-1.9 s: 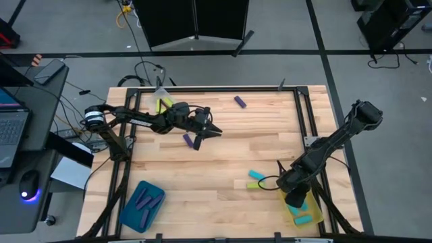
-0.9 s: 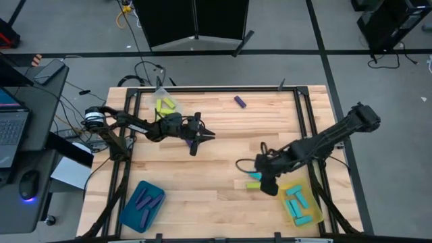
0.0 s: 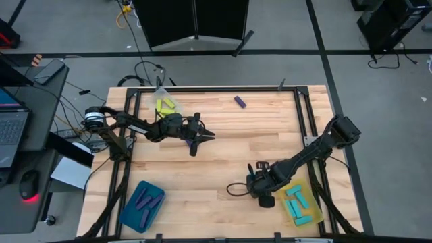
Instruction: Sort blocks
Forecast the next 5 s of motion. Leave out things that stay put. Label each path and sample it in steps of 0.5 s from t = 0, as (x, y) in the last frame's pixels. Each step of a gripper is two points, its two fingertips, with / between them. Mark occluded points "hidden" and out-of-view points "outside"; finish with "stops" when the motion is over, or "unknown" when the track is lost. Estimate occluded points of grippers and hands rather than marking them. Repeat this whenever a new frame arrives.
lime green block: hidden hidden hidden (236, 141) (229, 138) (227, 137) (225, 136) (225, 136) hidden hidden hidden
robot's left gripper: (215, 135)/(215, 138) (215, 135)/(215, 138) (215, 137)/(215, 139) (217, 135)/(218, 136) (218, 136)/(219, 139) (225, 139)/(227, 142) (226, 136)/(227, 138) (226, 138)/(226, 139) (222, 128)/(222, 130) (185, 106)/(187, 108) (163, 107)/(165, 108)
robot's right gripper: (259, 192)/(258, 184) (260, 190)/(259, 184) (254, 179)/(253, 174) (240, 143)/(240, 138) (233, 142)/(234, 137) (231, 141)/(232, 136) (231, 140)/(232, 136) (231, 140)/(231, 136) (234, 139)/(236, 128) (240, 136)/(242, 128) (240, 137)/(242, 129)

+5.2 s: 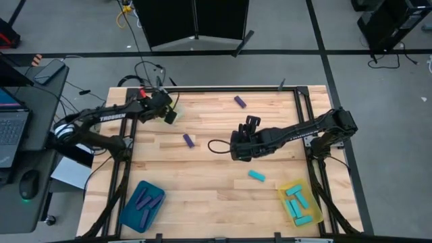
purple block: (240, 102) (240, 102) (240, 102) (240, 102) (240, 102) (240, 102) (240, 102) (238, 104) (228, 117) (220, 128) (219, 130)
robot's left gripper: (161, 106)/(163, 108) (161, 106)/(164, 107) (158, 103)/(163, 106) (167, 99)/(173, 104) (196, 115)/(196, 122) (195, 120)/(195, 127) (195, 120)/(196, 126) (195, 120)/(196, 126) (195, 118)/(195, 121) (202, 126)/(203, 128) (212, 129)/(215, 131)
robot's right gripper: (240, 136)/(242, 129) (239, 136)/(242, 128) (239, 134)/(242, 126) (235, 116)/(238, 110) (240, 109)/(245, 103) (242, 105)/(249, 99) (239, 106)/(246, 101) (243, 108)/(245, 106) (231, 118)/(233, 114) (225, 134)/(226, 130) (224, 134)/(225, 130)

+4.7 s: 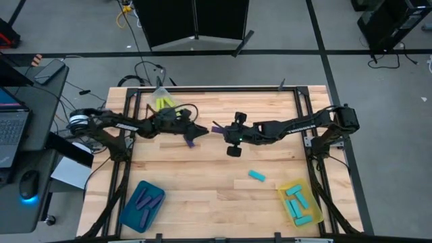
purple block: (219, 130) (219, 130) (219, 131) (218, 130) (218, 131) (217, 132) (217, 131) (217, 130) (217, 128) (208, 133) (188, 156)
robot's left gripper: (207, 129)/(209, 131) (215, 128)/(217, 131) (216, 129)/(216, 130) (215, 132)/(217, 134) (215, 132)/(217, 134) (215, 132)/(216, 134) (215, 132)/(217, 134) (216, 133)/(216, 134) (215, 130)/(215, 131) (207, 130)/(207, 132) (187, 152)/(185, 154)
robot's right gripper: (224, 134)/(226, 130) (224, 134)/(225, 130) (224, 135)/(225, 130) (223, 133)/(224, 129) (223, 134)/(224, 130) (223, 136)/(224, 131) (223, 137)/(224, 132) (223, 136)/(224, 132) (227, 132)/(229, 122) (238, 124)/(240, 120) (239, 125)/(239, 125)

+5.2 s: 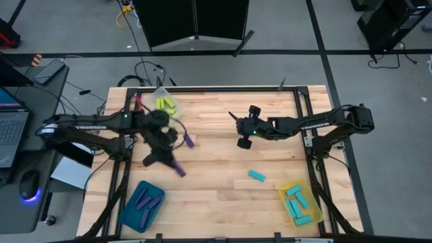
purple block: (178, 168) (157, 188) hidden hidden (144, 210) stops
robot's left gripper: (176, 165)/(175, 167) (145, 184)/(146, 187) (136, 199)/(136, 202) (133, 202)/(133, 205) (134, 200)/(134, 205) (142, 198)/(142, 198) (160, 186)/(160, 186) (183, 174)/(183, 174) (193, 158)/(193, 158) (193, 151)/(193, 151) (198, 149)/(198, 149)
robot's right gripper: (237, 124)/(237, 123) (232, 125)/(232, 125) (232, 124)/(232, 123) (233, 124)/(233, 124) (233, 124)/(233, 123) (232, 125)/(232, 125) (231, 126)/(231, 126) (230, 129)/(230, 129) (230, 130)/(230, 130) (234, 139)/(234, 138) (236, 147)/(236, 146)

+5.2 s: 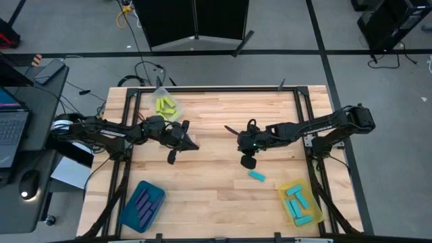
robot's right gripper: (238, 151)/(239, 148) (241, 158)/(242, 152) (255, 168)/(258, 159) (256, 178)/(259, 168) (256, 176)/(259, 168) (260, 172)/(263, 163) (258, 169)/(259, 165) (271, 191)/(273, 187) (294, 202)/(297, 199) (294, 204)/(300, 200) (300, 192)/(306, 187)

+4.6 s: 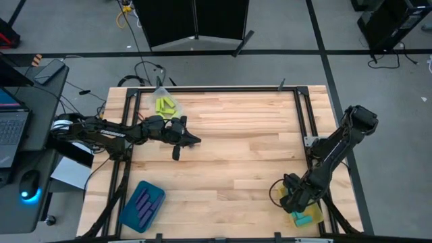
robot's left gripper: (201, 140)/(201, 141) (199, 147)/(199, 147) (191, 146)/(191, 146) (192, 141)/(189, 148) (192, 138)/(187, 146) (184, 145)/(182, 149) (183, 156)/(181, 160) (161, 188)/(160, 193) (154, 197)/(154, 201) (150, 194)/(152, 198) (152, 195)/(155, 201)
robot's right gripper: (295, 204)/(302, 200) (297, 185)/(303, 180) (276, 162)/(277, 162) (264, 162)/(264, 160) (264, 162)/(264, 160) (263, 161)/(263, 160) (254, 159)/(255, 158) (248, 159)/(248, 158) (244, 161)/(244, 161) stops

